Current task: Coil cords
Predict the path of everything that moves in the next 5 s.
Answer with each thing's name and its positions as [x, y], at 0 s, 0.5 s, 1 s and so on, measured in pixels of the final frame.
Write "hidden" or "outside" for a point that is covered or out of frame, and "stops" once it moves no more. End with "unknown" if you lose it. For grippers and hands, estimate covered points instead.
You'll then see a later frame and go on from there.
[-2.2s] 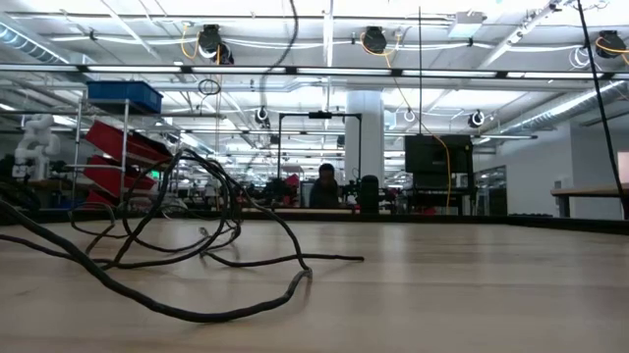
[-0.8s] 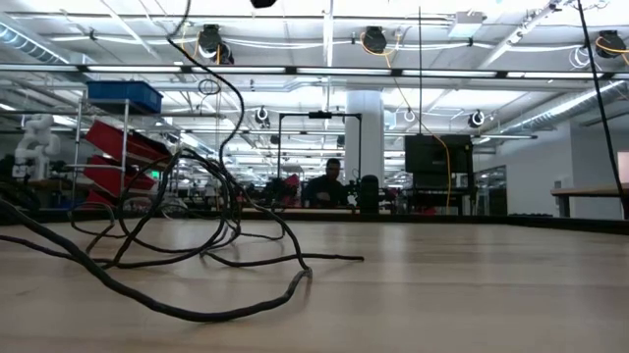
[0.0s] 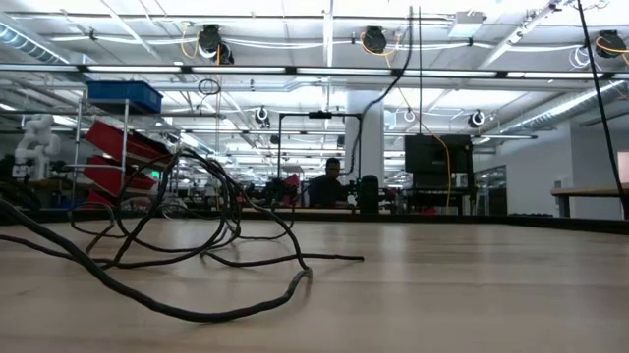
black cord: [195, 216] [187, 215] [187, 214] [187, 214] [186, 213] [186, 213] [188, 213] [190, 214] [185, 214] stops

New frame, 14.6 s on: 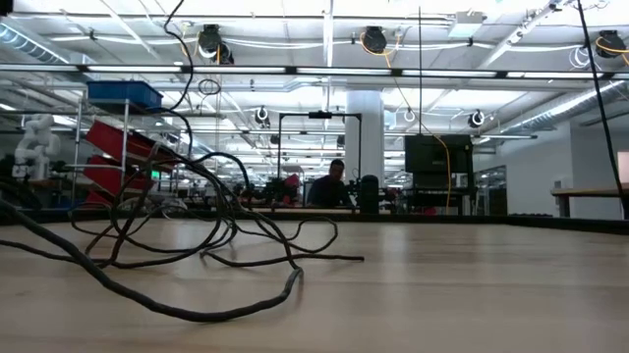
black cord: [184, 215] [188, 213] [190, 212] [192, 212] [194, 213] [194, 213] [194, 213] [193, 213] [189, 215] [199, 214] [200, 214]

